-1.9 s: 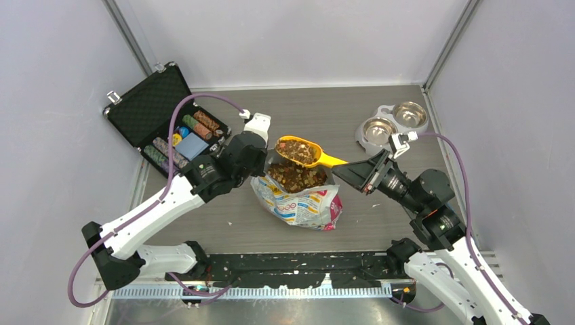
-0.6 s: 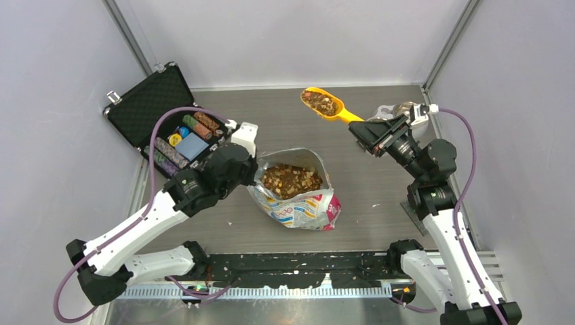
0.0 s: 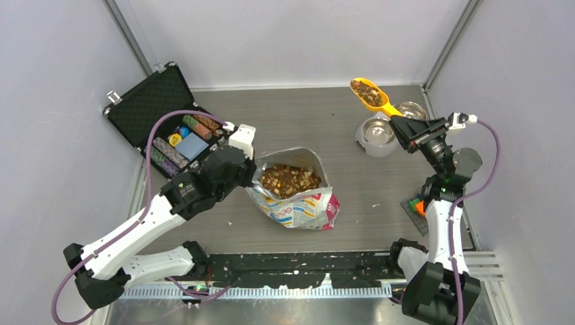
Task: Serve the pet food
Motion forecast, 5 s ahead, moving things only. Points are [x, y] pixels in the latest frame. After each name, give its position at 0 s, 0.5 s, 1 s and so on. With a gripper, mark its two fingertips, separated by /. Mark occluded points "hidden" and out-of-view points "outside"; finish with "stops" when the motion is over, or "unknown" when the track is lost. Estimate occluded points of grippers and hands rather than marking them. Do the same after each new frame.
yellow plastic scoop: [375, 98] [398, 109] [402, 128] [402, 143] [397, 142] [395, 137] [393, 136] [393, 136] [397, 127] [400, 119] [352, 133]
robot's right gripper: [393, 116]/[391, 120] [414, 126]/[411, 130] [413, 143]/[412, 148] [412, 151]/[413, 157] [407, 146]/[409, 152] [404, 136]/[408, 142] [397, 133]/[403, 138] [393, 130]/[400, 134] [397, 130]/[404, 134] [402, 129]/[409, 134] [362, 147]/[365, 149]

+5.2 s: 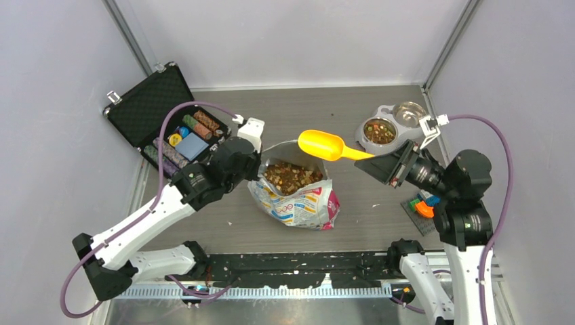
yellow plastic scoop: [332, 147] [318, 164] [309, 163] [312, 171] hidden [295, 177] [303, 172] [307, 168] [303, 166] [303, 162] [307, 161]
robot's right gripper: [357, 160]/[359, 160] [340, 172]/[344, 171] [320, 164]/[327, 163] [317, 173]/[326, 171] [303, 183]/[311, 181] [303, 185]/[311, 184] [318, 177]/[323, 178] [327, 178]/[332, 178] [323, 175]/[326, 177] [327, 173]/[328, 175] [333, 174]/[332, 176]

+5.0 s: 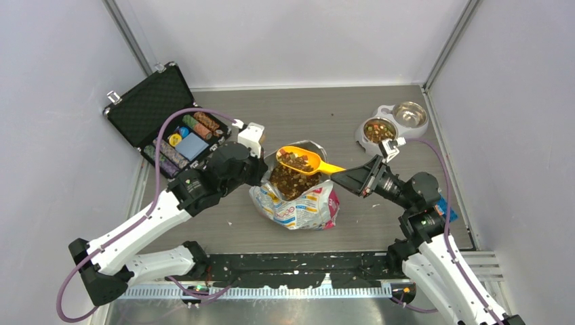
yellow plastic scoop: [307, 162] [308, 160] [312, 154] [312, 147] [318, 129] [350, 104] [385, 107] [393, 132] [396, 141] [399, 138] [396, 136]
robot's right gripper: [332, 174]/[332, 176] [334, 174]/[333, 175] [339, 170]/[336, 171] [339, 167]/[336, 169] [341, 151]/[338, 152] [369, 121]/[366, 123] [405, 127]/[403, 131] [403, 146]/[403, 150] [407, 149]/[408, 155] [404, 142]/[406, 148] [403, 135]/[407, 141]

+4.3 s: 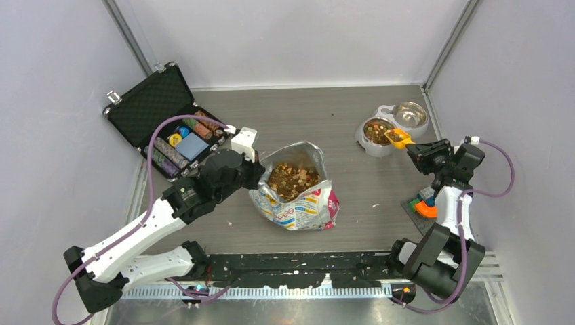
yellow plastic scoop: [400, 139] [397, 136] [394, 134] [392, 132] hidden [381, 115] [330, 139] [319, 163] [307, 169] hidden hidden
robot's right gripper: [407, 146]/[409, 151] [403, 136]/[407, 142] [401, 132]/[406, 138] [392, 131]/[398, 136] [389, 132]/[397, 135] [406, 119]/[413, 123] [349, 156]/[351, 156] [339, 180]/[343, 178] [314, 161]/[322, 159] [311, 182]/[319, 179] [303, 194]/[311, 190]

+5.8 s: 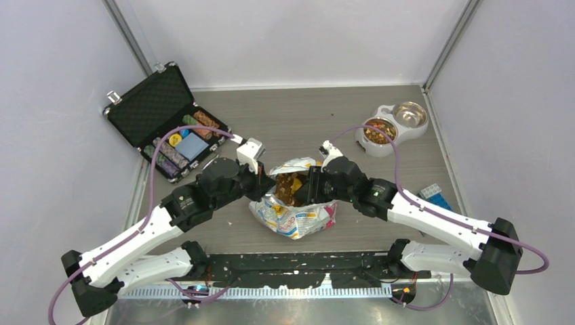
yellow plastic scoop: [293, 186] [296, 188] [297, 183] [299, 178] [300, 173] [301, 174] [302, 175] [303, 174] [307, 172] [310, 169] [314, 169]
robot's right gripper: [295, 195]/[303, 195] [302, 195]/[309, 195] [298, 188]/[306, 189] [307, 177]/[314, 178] [317, 175]/[323, 176] [320, 180]/[324, 182] [323, 180]/[326, 182] [325, 179]/[328, 181] [330, 177]/[332, 179] [332, 176]/[332, 178] [339, 178]/[337, 179]

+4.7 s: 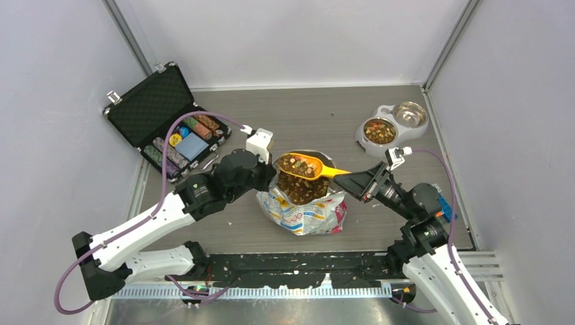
yellow plastic scoop: [311, 168] [315, 170] [317, 170] [319, 170] [321, 169] [321, 167] [321, 165] [321, 161] [321, 155] [336, 126] [364, 91]
robot's right gripper: [335, 176]/[334, 178] [342, 178]/[339, 180] [345, 181]/[342, 183] [347, 180]/[343, 182] [348, 180]/[344, 181] [348, 179]/[344, 180] [347, 173]/[344, 175] [347, 173]/[344, 175] [350, 168]/[347, 170] [351, 144]/[348, 146] [391, 108]/[387, 111]

